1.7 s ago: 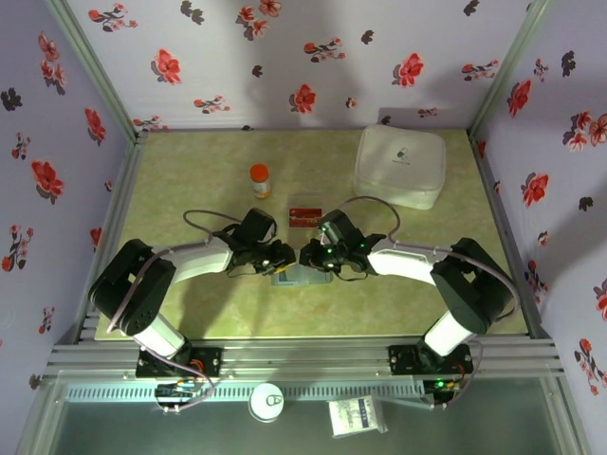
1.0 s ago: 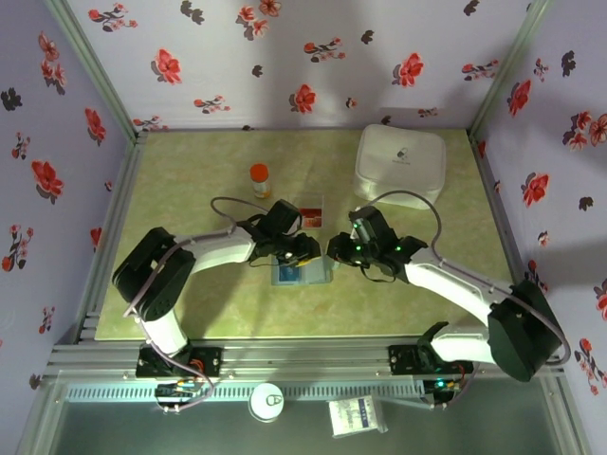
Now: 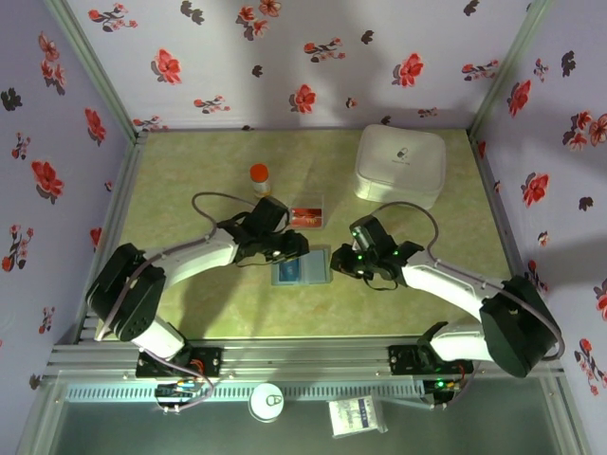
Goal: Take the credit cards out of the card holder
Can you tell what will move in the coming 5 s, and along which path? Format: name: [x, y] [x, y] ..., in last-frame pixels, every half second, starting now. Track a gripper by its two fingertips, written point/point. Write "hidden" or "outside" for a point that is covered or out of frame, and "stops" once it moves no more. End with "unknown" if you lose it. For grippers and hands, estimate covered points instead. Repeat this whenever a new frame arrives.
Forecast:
robot's left gripper: [300, 249]/[308, 246] [275, 252]/[279, 250] [275, 259]/[276, 259] [278, 261]/[278, 261] [278, 263]/[278, 263] [278, 264]/[278, 264] [278, 264]/[278, 264] [281, 256]/[281, 256] [283, 260]/[283, 260] stops
robot's right gripper: [332, 260]/[337, 262] [313, 253]/[318, 255] [297, 256]/[302, 258] [292, 257]/[297, 258] [291, 261]/[296, 263] [291, 262]/[296, 263] [295, 262]/[300, 263] stops

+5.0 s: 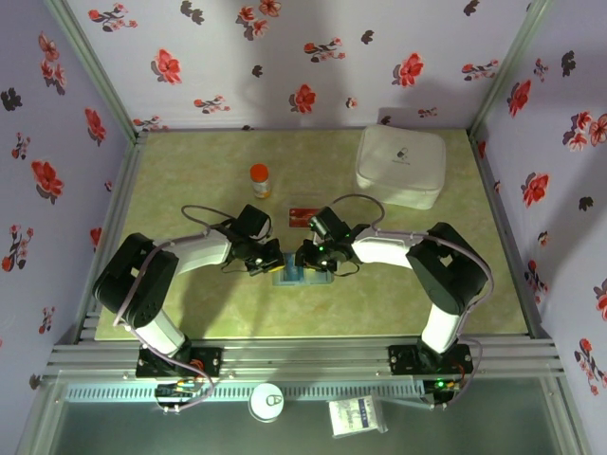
blue credit card: [293, 266] [294, 266] [295, 265] [299, 264] [310, 258] [322, 250] [327, 236] [318, 214] [312, 206] [306, 198] [306, 202]
robot's left gripper: [282, 261]/[282, 261] [282, 261]/[282, 261] [283, 262]/[283, 262] [283, 262]/[283, 262] [281, 261]/[281, 261] [281, 252]/[281, 252] [276, 250]/[276, 250] [261, 254]/[262, 254] [251, 260]/[251, 260] stops
robot's right gripper: [296, 260]/[303, 262] [296, 261]/[301, 262] [298, 259]/[301, 260] [304, 258]/[306, 258] [314, 255]/[315, 256] [324, 241]/[325, 241] [328, 230]/[328, 230] [318, 205]/[318, 205] [308, 189]/[308, 189] [307, 191]/[307, 191] [305, 201]/[305, 201]

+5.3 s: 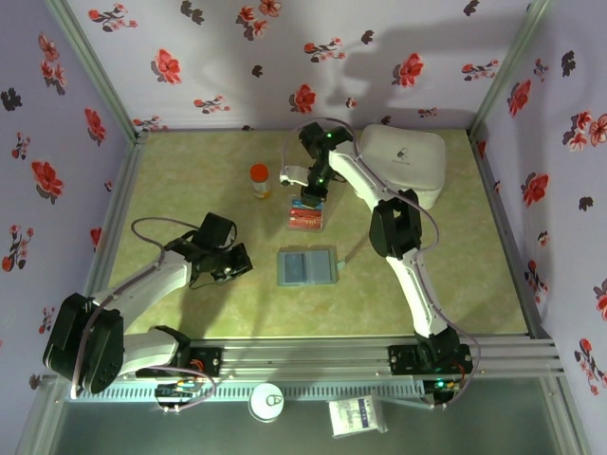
robot's left gripper: [247, 263]/[248, 263] [248, 262]/[248, 262] [248, 262]/[248, 262] [249, 261]/[249, 261] [254, 258]/[254, 258] [263, 254]/[264, 254] [263, 252]/[264, 251] [262, 254]/[263, 253] [268, 258]/[270, 257] [281, 263]/[281, 263] [279, 265]/[279, 265]
robot's right gripper: [305, 203]/[306, 199] [306, 187]/[307, 181] [307, 190]/[309, 184] [309, 185]/[312, 177] [309, 205]/[313, 200] [304, 227]/[305, 226] [307, 225]/[308, 224] [307, 218]/[308, 218] [312, 220]/[315, 219] [308, 241]/[313, 242] [297, 252]/[304, 253]

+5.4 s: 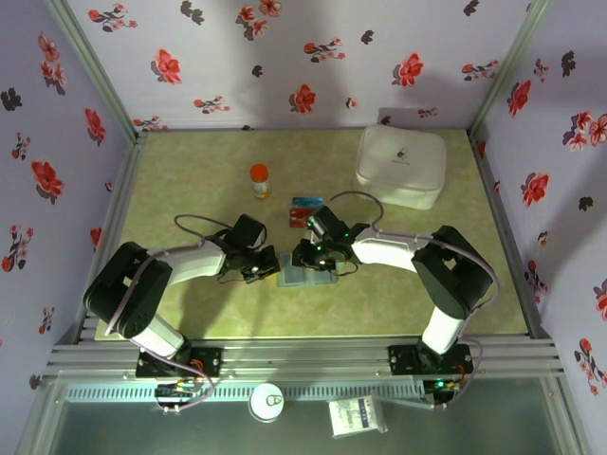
robot's left gripper: [278, 266]/[278, 266] [278, 266]/[278, 266] [278, 267]/[278, 267] [277, 267]/[277, 267] [277, 267]/[277, 267] [277, 267]/[277, 267] [276, 261]/[276, 261] [283, 254]/[288, 252] [288, 257]/[294, 254] stops

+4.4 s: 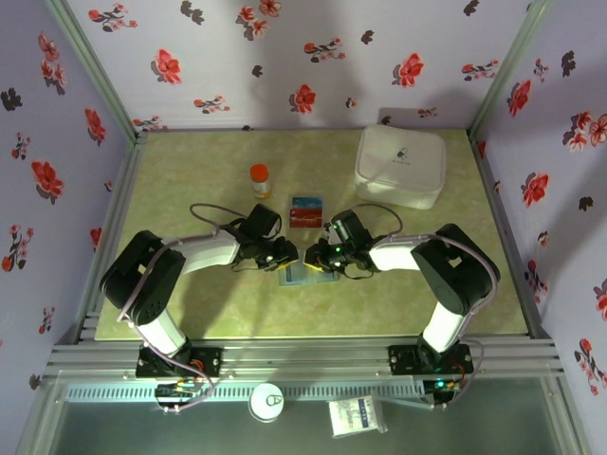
robot's left gripper: [290, 258]/[297, 255] [293, 257]/[295, 255] [305, 246]/[309, 245] [324, 252]/[328, 251] [330, 251]/[335, 249] [311, 246]/[316, 243] [287, 257]/[289, 256] [287, 261]/[287, 261] stops
robot's right gripper: [304, 258]/[307, 260] [304, 257]/[307, 259] [321, 243]/[325, 245] [339, 246]/[344, 247] [343, 251]/[349, 253] [334, 253]/[339, 255] [304, 252]/[310, 253] [301, 256]/[307, 257] [298, 259]/[304, 260] [297, 262]/[302, 263] [302, 262]/[307, 263]

